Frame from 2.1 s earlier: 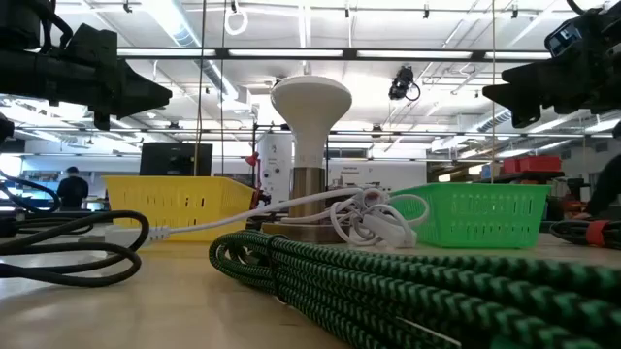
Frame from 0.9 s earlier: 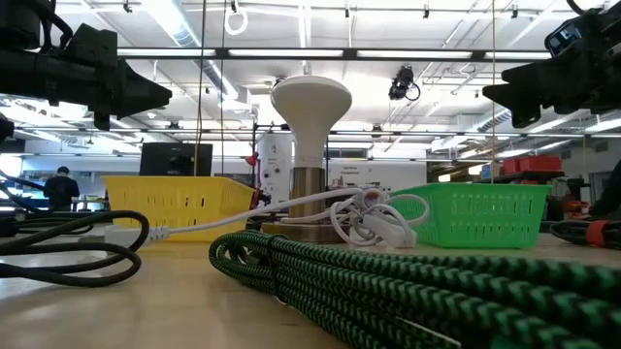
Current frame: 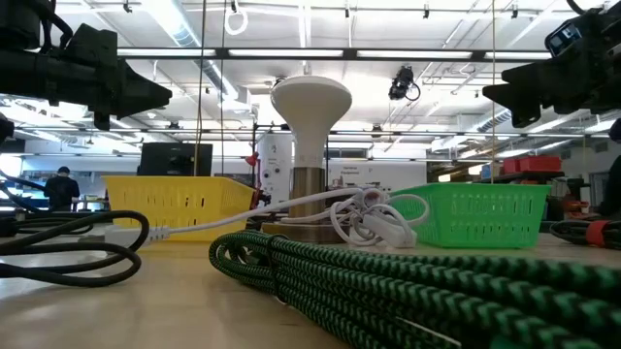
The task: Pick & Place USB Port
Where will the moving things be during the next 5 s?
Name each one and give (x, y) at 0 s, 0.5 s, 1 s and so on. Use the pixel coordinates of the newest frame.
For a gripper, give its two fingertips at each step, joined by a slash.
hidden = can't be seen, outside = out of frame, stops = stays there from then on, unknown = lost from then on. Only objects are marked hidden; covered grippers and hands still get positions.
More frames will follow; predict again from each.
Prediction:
black cable bundle with red strap: (596, 233) (596, 233) (596, 233) (596, 233) (596, 233) (596, 233) (596, 232) (593, 220) (553, 167) (457, 153) (450, 178)
robot's right gripper: (501, 78)/(483, 93) (502, 52)/(484, 70) outside/(495, 24) (468, 63)/(467, 78) (547, 132)/(553, 139) (601, 186)/(619, 188) (595, 237)/outside (603, 248)/(607, 249) (494, 149)/(497, 151) (428, 168)/(430, 171) (426, 178)/(429, 180)

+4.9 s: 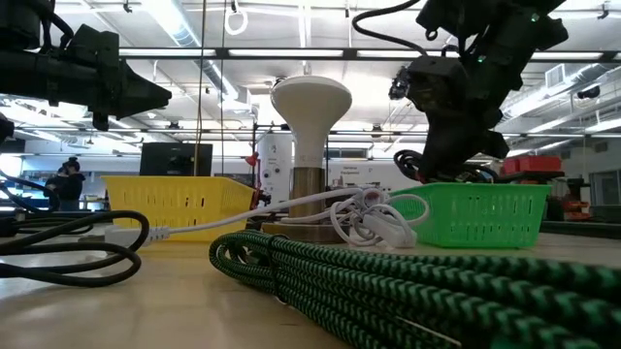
black cable bundle with red strap: (447, 171) (463, 205) (466, 212) stops
thin black cable: hidden hidden hidden hidden hidden hidden hidden (437, 181) (449, 156) (461, 130) hidden
robot's right gripper: (423, 176)/(426, 179) (422, 175)/(434, 184) (413, 160)/(421, 165) (423, 171)/(430, 171) (430, 212)/(444, 209) (438, 234)/(453, 228) (445, 235)/(447, 234) (435, 207)/(436, 207) (436, 153)/(437, 153) (444, 135)/(445, 135) (435, 161)/(441, 161)

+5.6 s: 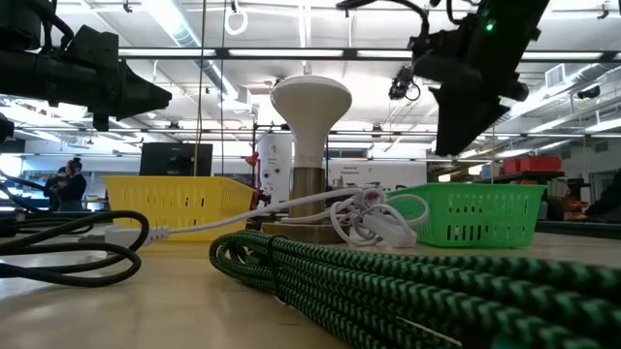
dark blue cable bundle: hidden hidden hidden hidden hidden (424, 182) (374, 55) (351, 12) (341, 1) (344, 0) (327, 4)
robot's left gripper: (168, 104)/(171, 99) (168, 104)/(171, 99) (168, 104)/(171, 99) (168, 104)/(171, 99) (168, 104)/(171, 99) (173, 87)/(173, 80) (171, 42)/(168, 31) (222, 1)/outside outside outside outside
robot's right gripper: (441, 153)/(452, 152) (475, 140)/(486, 134) (470, 187)/(481, 177) (452, 212)/(463, 207) (467, 234)/(474, 232) (445, 205)/(445, 205) (374, 54)/(374, 55) (333, 4)/(333, 5) outside outside outside

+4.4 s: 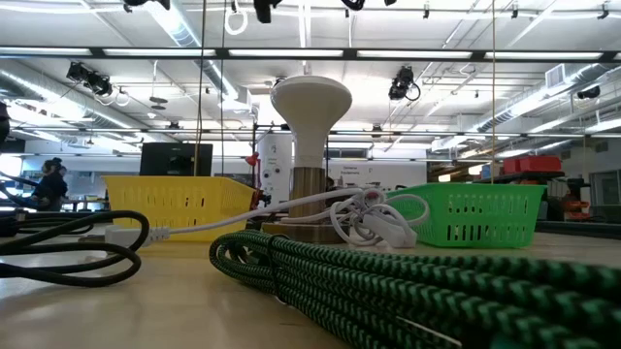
dark blue cable bundle: (345, 0) (340, 1) (277, 14) (208, 62) (185, 116) (186, 147) (189, 162) (190, 185) (189, 206) stops
robot's left gripper: outside outside outside (210, 65)/(211, 63) (194, 114)/(195, 111) (199, 144)/(201, 142) (199, 166)/(203, 162) (199, 167)/(203, 162) (200, 165)/(210, 150) (163, 160)/(173, 164) (164, 182)/(176, 183)
robot's right gripper: outside outside (338, 6)/(346, 14) (342, 22)/(350, 28) (346, 29)/(354, 34) (347, 32)/(355, 37) (347, 33)/(356, 37) (348, 34)/(356, 38) (351, 48)/(359, 51) (351, 50)/(359, 53) (346, 44)/(354, 49)

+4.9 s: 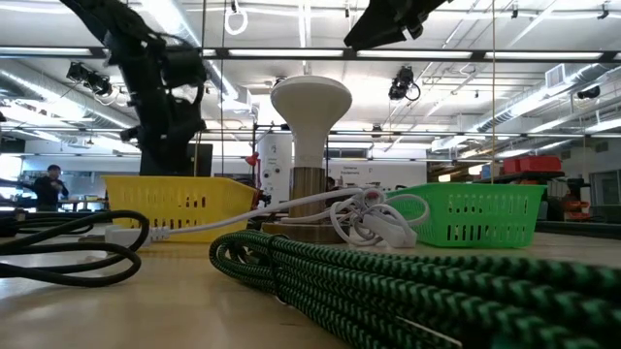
green braided cable bundle: hidden hidden hidden (190, 135) (182, 116) (178, 115) (185, 137) (194, 161) (203, 185) (205, 190) (205, 190)
robot's left gripper: (169, 175)/(181, 176) (167, 217)/(178, 219) (173, 225)/(175, 225) (189, 172)/(190, 171) (176, 108)/(177, 106) (180, 127)/(181, 124) (190, 158)/(192, 156) (185, 170)/(194, 157) (210, 137)/(217, 127) (237, 135)/(241, 132) (287, 171)/(284, 172)

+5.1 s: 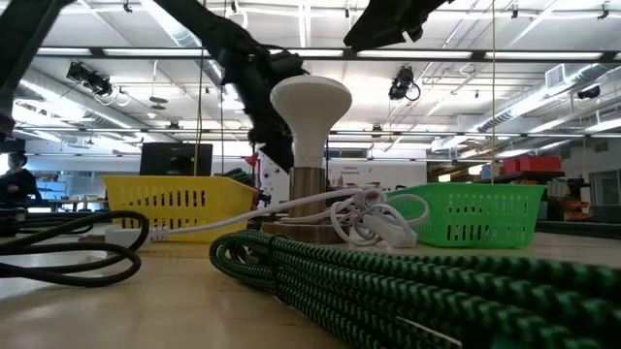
robot's left gripper: (297, 172)/(294, 174) (310, 199)/(305, 203) (325, 199)/(322, 201) (331, 206)/(330, 209) (342, 204)/(345, 209) (334, 208)/(340, 210) (342, 220)/(349, 224) (334, 190)/(339, 194) (279, 206)/(280, 207) (284, 210)/(282, 210) (278, 227)/(277, 228)
robot's right gripper: (346, 44)/(354, 50) (350, 51)/(357, 57) (353, 55)/(360, 60) (352, 54)/(359, 59) (351, 55)/(358, 62) (354, 60)/(360, 66) (357, 53)/(361, 61) (358, 54)/(363, 62) (368, 65)/(371, 72) (367, 65)/(371, 71) (363, 61)/(368, 68)

